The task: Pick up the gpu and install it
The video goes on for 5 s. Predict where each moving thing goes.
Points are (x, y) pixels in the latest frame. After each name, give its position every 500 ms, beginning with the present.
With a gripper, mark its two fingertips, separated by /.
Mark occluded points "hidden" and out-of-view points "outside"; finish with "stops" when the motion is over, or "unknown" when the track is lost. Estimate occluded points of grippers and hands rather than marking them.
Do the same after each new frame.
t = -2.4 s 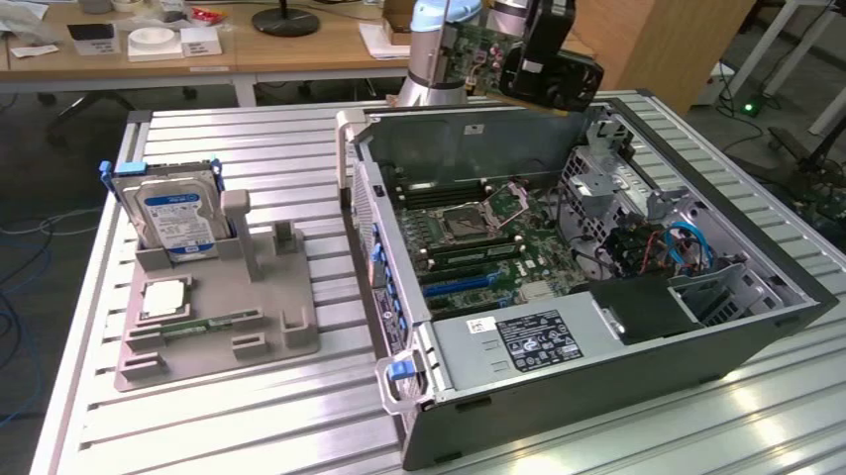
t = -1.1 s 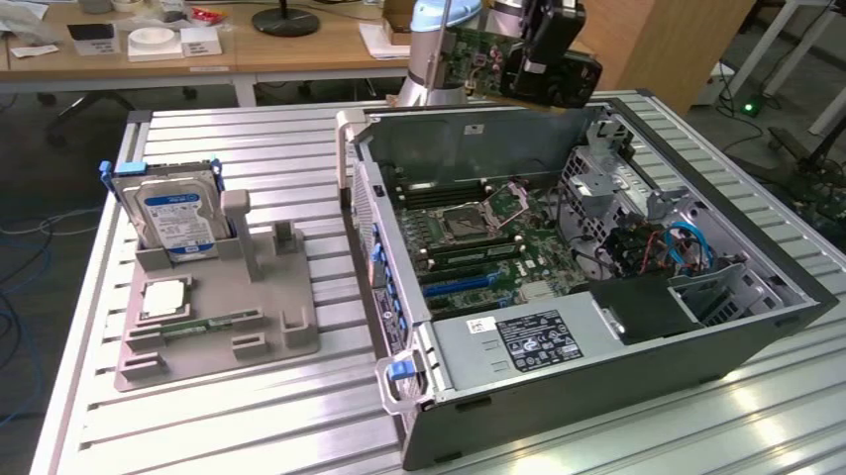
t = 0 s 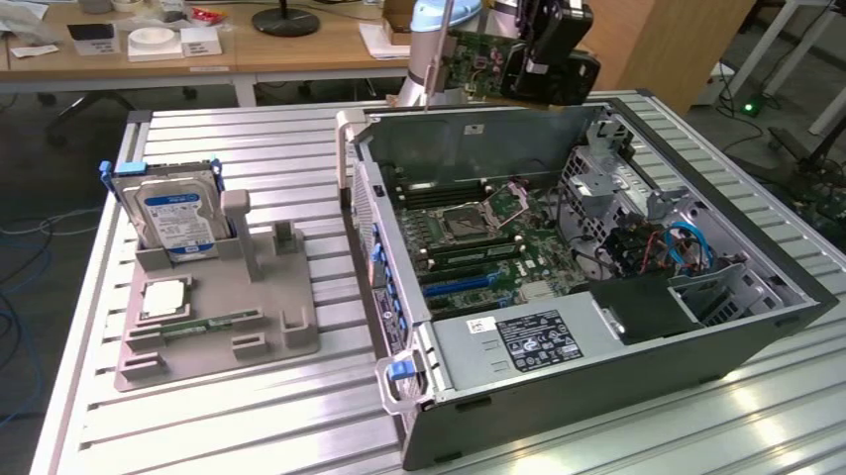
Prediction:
graphics card: (513, 67) (513, 68) (513, 68) (513, 69) (514, 72) (516, 75) (520, 79) (519, 86) (518, 92) (518, 97) (516, 101)
gripper: (518, 83)/(522, 93) (518, 83)/(522, 93) (518, 83)/(523, 93) (517, 83)/(523, 93) (519, 84)/(525, 94) (520, 88)/(527, 98) (525, 91)/(532, 101) (524, 97)/(530, 107) (523, 103)/(529, 113) (524, 107)/(531, 117) (522, 112)/(528, 122)

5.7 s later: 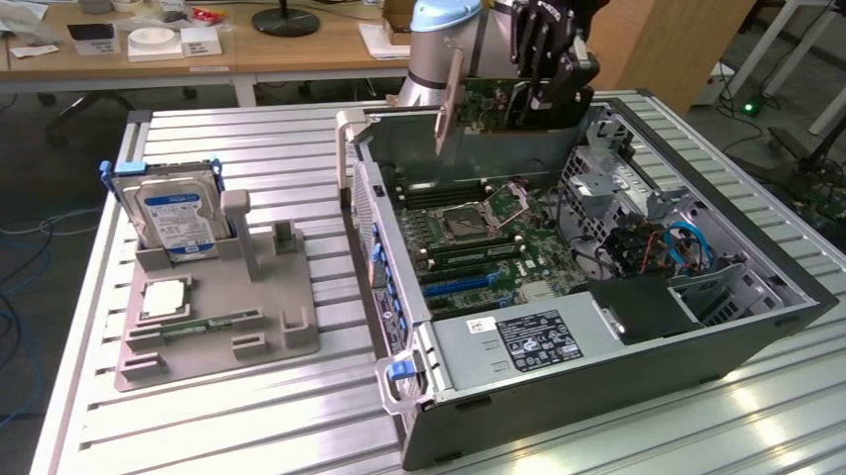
graphics card: (514, 106) (513, 109) (513, 114) (513, 120) (512, 126) (511, 132) (510, 138) (508, 144) (506, 151) (503, 158) (500, 165)
gripper: (519, 114)/(526, 125) (519, 118)/(526, 129) (517, 125)/(524, 135) (518, 129)/(525, 140) (518, 133)/(524, 144) (515, 139)/(522, 150) (517, 145)/(523, 156) (513, 151)/(519, 162) (511, 157)/(517, 168) (509, 164)/(514, 175) (504, 170)/(510, 181)

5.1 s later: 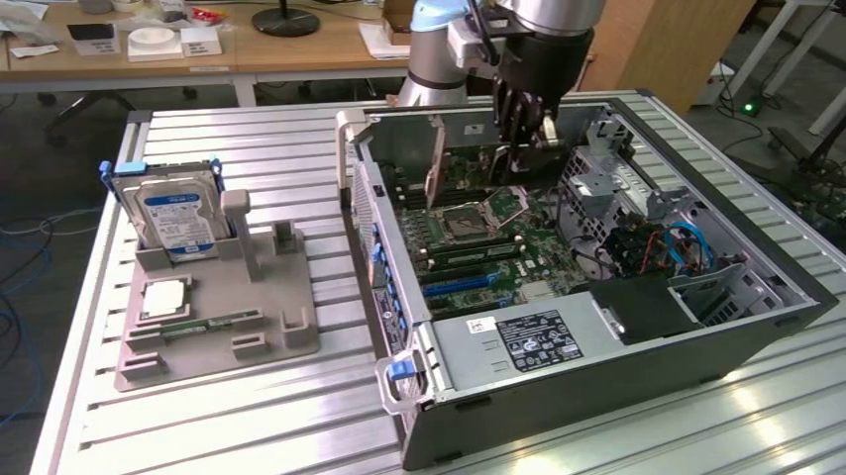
graphics card: (500, 166) (496, 172) (496, 174) (496, 176) (497, 180) (493, 185) (489, 190) (491, 197) (489, 202) (485, 209) (482, 214)
gripper: (504, 171)/(509, 183) (501, 176)/(506, 187) (501, 176)/(506, 188) (503, 180)/(508, 191) (503, 184)/(508, 196) (500, 190)/(505, 201) (494, 194)/(499, 206) (497, 201)/(502, 213) (496, 207)/(501, 219) (490, 213)/(495, 225) (490, 218)/(495, 230)

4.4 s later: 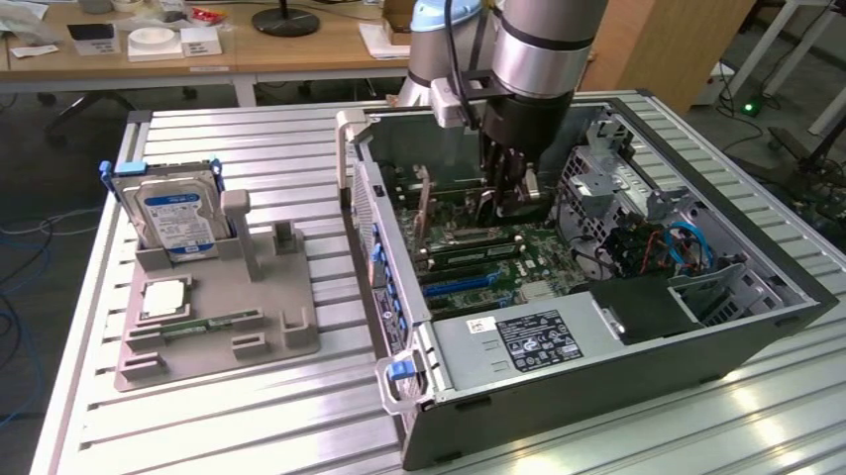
graphics card: (485, 208) (483, 213) (481, 218) (479, 224) (477, 231) (474, 237) (474, 241) (473, 244) (473, 248) stops
gripper: (491, 212)/(496, 224) (490, 217)/(495, 229) (485, 221)/(490, 233) (484, 226)/(489, 238) (483, 233)/(488, 245) (481, 238)/(486, 250) (481, 242)/(486, 254) (480, 246)/(485, 258) (476, 251)/(480, 263) stops

